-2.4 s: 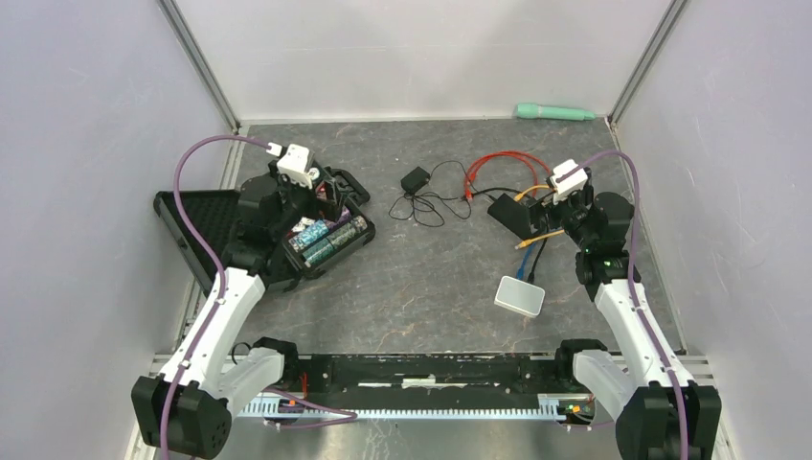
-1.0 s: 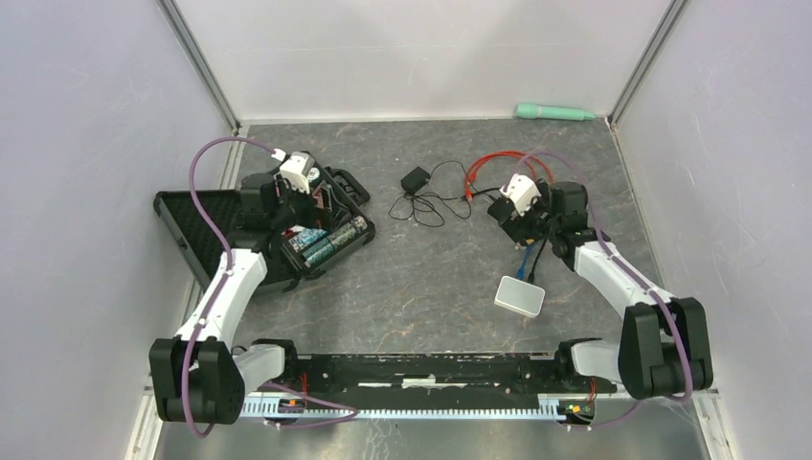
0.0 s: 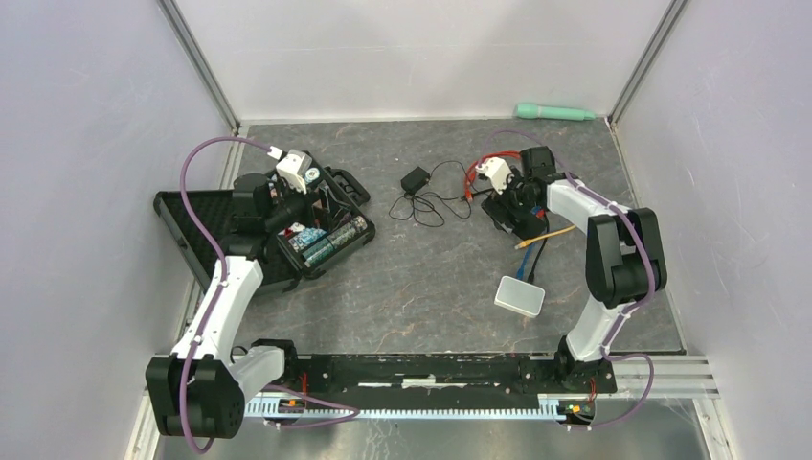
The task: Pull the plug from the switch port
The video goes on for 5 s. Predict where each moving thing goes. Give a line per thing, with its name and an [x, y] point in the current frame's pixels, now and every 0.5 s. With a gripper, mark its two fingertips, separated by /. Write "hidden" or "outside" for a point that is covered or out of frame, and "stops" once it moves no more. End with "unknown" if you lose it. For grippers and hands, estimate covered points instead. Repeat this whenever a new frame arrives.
black network switch: [514, 216] [513, 217] [513, 218] [503, 243] [493, 255] stops
white rectangular box: [519, 296] [519, 296] [519, 296] [526, 314] [530, 328] stops
red network cable: [505, 170] [501, 171] [497, 171] [469, 192] [456, 205] [454, 206] [460, 204] [467, 201] stops
yellow network cable: [548, 213] [548, 214] [547, 215] [535, 234] [525, 243] stops
blue network cable: [532, 243] [532, 243] [532, 243] [526, 259] [521, 271] stops
black network cable: [527, 225] [527, 225] [527, 225] [520, 238] [513, 247] stops
robot's left gripper: [321, 196]/[348, 206] [321, 196]/[348, 206] [321, 196]/[348, 206] [321, 194]/[348, 204] [329, 203]/[354, 206] [393, 229]/[414, 232] [431, 247]/[449, 241] [450, 238]/[464, 229] [453, 241]/[464, 233] [457, 238]/[464, 232] [461, 238]/[465, 234]
robot's right gripper: [497, 225]/[514, 201] [503, 219]/[519, 195] [502, 222]/[513, 203] [492, 253]/[494, 230] [480, 267]/[482, 242] [475, 259]/[482, 237] stops

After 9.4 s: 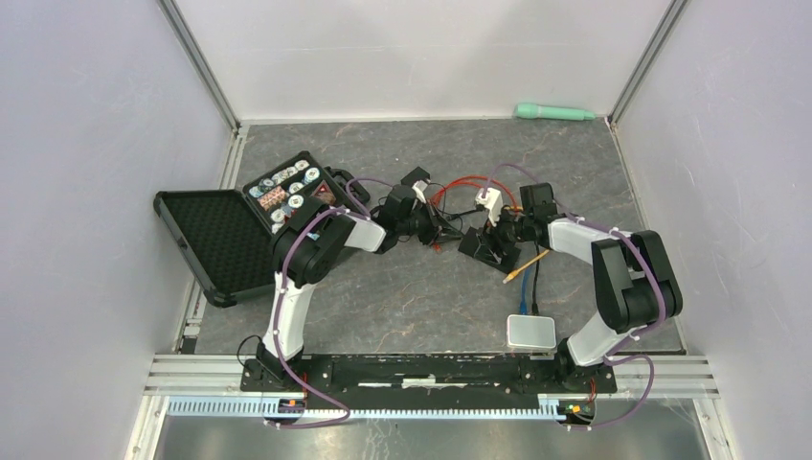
black network switch: [490, 250] [490, 252] [491, 254] [493, 255] [495, 255] [505, 252] [509, 249] stops
red network cable: [468, 198] [468, 199] [468, 200] [468, 202] [470, 202] [480, 201] [487, 200] stops
robot's left gripper: [461, 236]/[461, 236] [459, 238]/[459, 238] [460, 238]/[460, 238] [461, 239]/[461, 239] [462, 238]/[462, 238] [452, 234]/[452, 234] [453, 224]/[453, 224] [445, 228]/[445, 228] [429, 203]/[433, 203] [424, 208]/[433, 209] [420, 188]/[430, 189]
robot's right gripper: [477, 253]/[487, 235] [477, 255]/[485, 237] [479, 256]/[488, 237] [481, 257]/[490, 239] [483, 259]/[493, 240] [492, 253]/[504, 237] [495, 249]/[509, 233] stops

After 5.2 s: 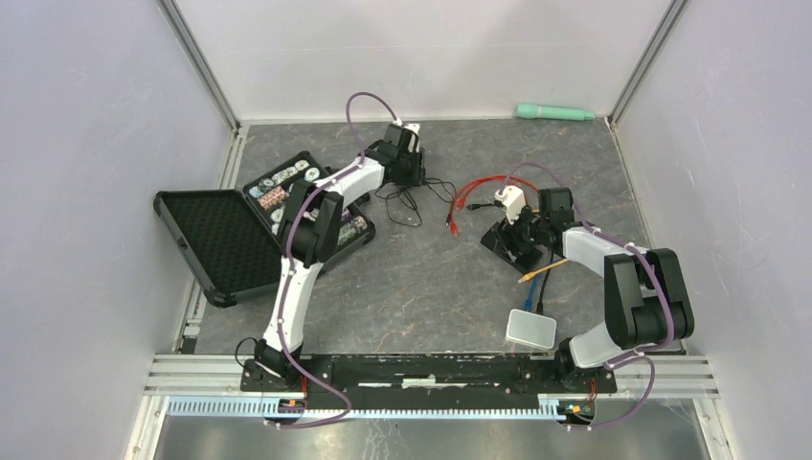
black network switch: [510, 248] [511, 248] [507, 244] [507, 245] [507, 247] [507, 247] [486, 258] [477, 264] stops
black power adapter with cord: [414, 188] [404, 181] [403, 180] [403, 180] [403, 180] [403, 180] [399, 178] stops
red network cable: [488, 196] [488, 196] [488, 193] [488, 193] [488, 193] [488, 193] [443, 215] [424, 228] [417, 237] stops
yellow network cable: [539, 239] [540, 239] [542, 235] [542, 235] [543, 235] [543, 235] [512, 239] [499, 240] [492, 239] stops
blue network cable: [533, 269] [533, 269] [533, 269] [533, 269] [533, 269] [533, 269] [516, 268] [508, 268] stops
black network cable: [529, 241] [529, 241] [529, 241] [529, 241] [529, 241] [529, 241] [507, 245] [498, 247] stops
robot's left gripper: [412, 183]/[422, 183] [398, 179]/[410, 178] [407, 176]/[429, 174] [402, 191]/[424, 191] [395, 189]/[418, 194] [392, 191]/[415, 196] [384, 191]/[407, 197] [367, 194]/[391, 201] stops
robot's right gripper: [496, 249]/[511, 232] [497, 248]/[511, 232] [497, 239]/[512, 218] [493, 248]/[508, 224] [488, 250]/[501, 225] [491, 254]/[503, 226] [478, 264]/[478, 239] [470, 284]/[458, 254] [475, 254]/[482, 229] [474, 245]/[491, 226] [473, 241]/[484, 230]

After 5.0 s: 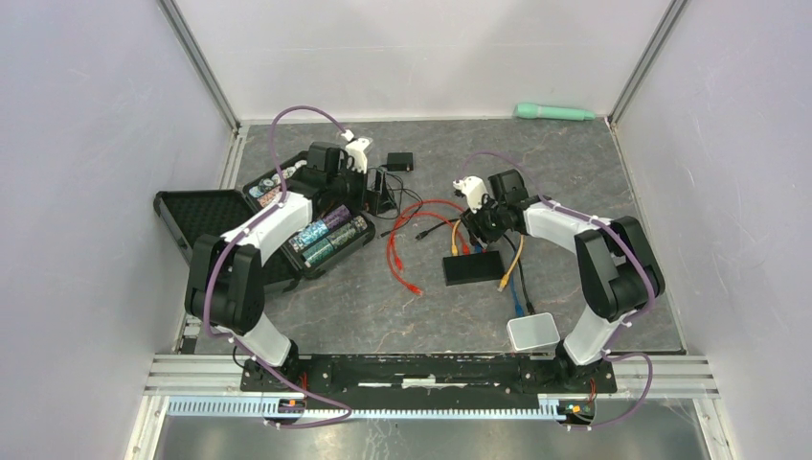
black network switch: [473, 268] [478, 261] [478, 261] [477, 262] [477, 262] [476, 261] [477, 255] [481, 243] stops
white rectangular box: [533, 332] [533, 324] [533, 321] [533, 321] [533, 321] [533, 321] [537, 312] [539, 292] stops
red network cable: [416, 238] [419, 239] [420, 240] [420, 240] [420, 240] [420, 240] [419, 246] [426, 281] stops
yellow network cable: [491, 239] [491, 233] [490, 232] [489, 231] [489, 230] [488, 228] [486, 223] [476, 221] [474, 221] [471, 221] [465, 219]
blue network cable: [504, 267] [504, 260] [503, 258] [502, 256] [500, 253] [500, 251] [500, 246] [491, 236] [490, 236] [488, 236] [484, 232]
black network cable: [492, 248] [495, 243] [496, 241] [496, 241] [496, 241] [496, 241] [495, 237] [488, 231] stops
robot's left gripper: [372, 198]/[394, 205] [400, 225]/[419, 228] [434, 238]/[452, 240] [447, 243]/[462, 244] [451, 246]/[464, 246] [449, 252]/[461, 251] [454, 256]/[466, 256] [468, 265]/[480, 267] [458, 266]/[474, 269] [448, 263]/[467, 261] [439, 251]/[457, 245]
robot's right gripper: [473, 241]/[483, 230] [473, 230]/[478, 225] [470, 232]/[476, 223] [476, 226]/[488, 208] [490, 258]/[499, 239] [496, 269]/[503, 251] [503, 259]/[508, 242] [496, 230]/[501, 213] [495, 234]/[501, 215] [493, 243]/[501, 225] [486, 242]/[498, 222]

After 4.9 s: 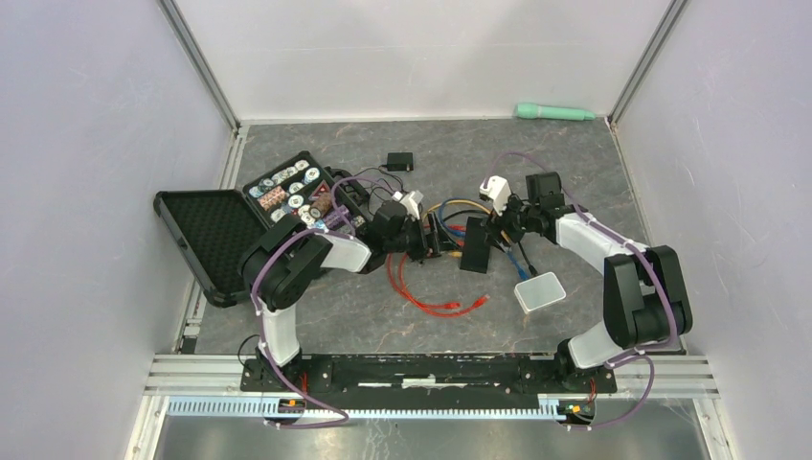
red network cable: [425, 277] [422, 269] [421, 265] stops
robot's right gripper: [486, 241]/[498, 220] [479, 259]/[491, 242] [479, 258]/[489, 243] [479, 257]/[489, 243] [478, 264]/[488, 250] stops

